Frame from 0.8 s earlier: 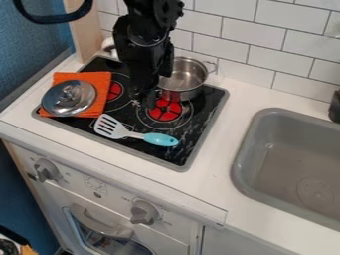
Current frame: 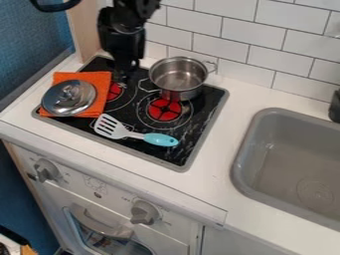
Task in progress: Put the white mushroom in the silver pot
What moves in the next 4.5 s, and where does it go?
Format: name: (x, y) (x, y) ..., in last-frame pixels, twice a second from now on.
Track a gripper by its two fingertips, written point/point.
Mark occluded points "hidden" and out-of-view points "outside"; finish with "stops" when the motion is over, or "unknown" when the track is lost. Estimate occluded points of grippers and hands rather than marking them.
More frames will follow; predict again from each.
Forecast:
white mushroom: hidden hidden (112, 47) (112, 47) (112, 48) (113, 49) (114, 47) (124, 44) (173, 58) (189, 64)
black robot gripper: (126, 85)/(116, 80) (121, 76)/(109, 71) (115, 66)/(103, 62) (116, 59)/(104, 58) (117, 56)/(108, 58) (120, 57)/(110, 59) (123, 53)/(112, 56) (134, 47)/(122, 52) (181, 59)/(165, 63) (195, 68)/(180, 71)

